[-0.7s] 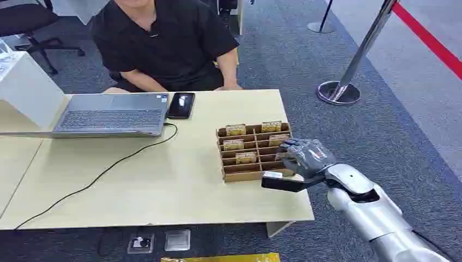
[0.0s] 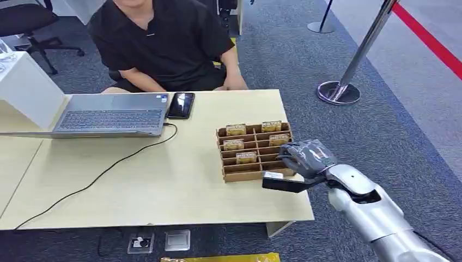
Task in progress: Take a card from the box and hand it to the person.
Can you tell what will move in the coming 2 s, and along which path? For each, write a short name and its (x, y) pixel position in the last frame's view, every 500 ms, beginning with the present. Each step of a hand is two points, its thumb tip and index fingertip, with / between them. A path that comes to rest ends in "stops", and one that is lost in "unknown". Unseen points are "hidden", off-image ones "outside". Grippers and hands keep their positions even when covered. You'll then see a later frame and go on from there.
small printed card: (286, 156) (288, 136) (278, 116) (230, 111) (206, 109)
five-fingered robot hand: (283, 159)/(280, 152) (290, 140)/(289, 133) (277, 119)/(276, 114) (234, 114)/(233, 108) (210, 111)/(209, 106)
human hand on the right: (218, 89)/(227, 97) outside outside (195, 38)/(191, 17) (216, 108)/(224, 119)

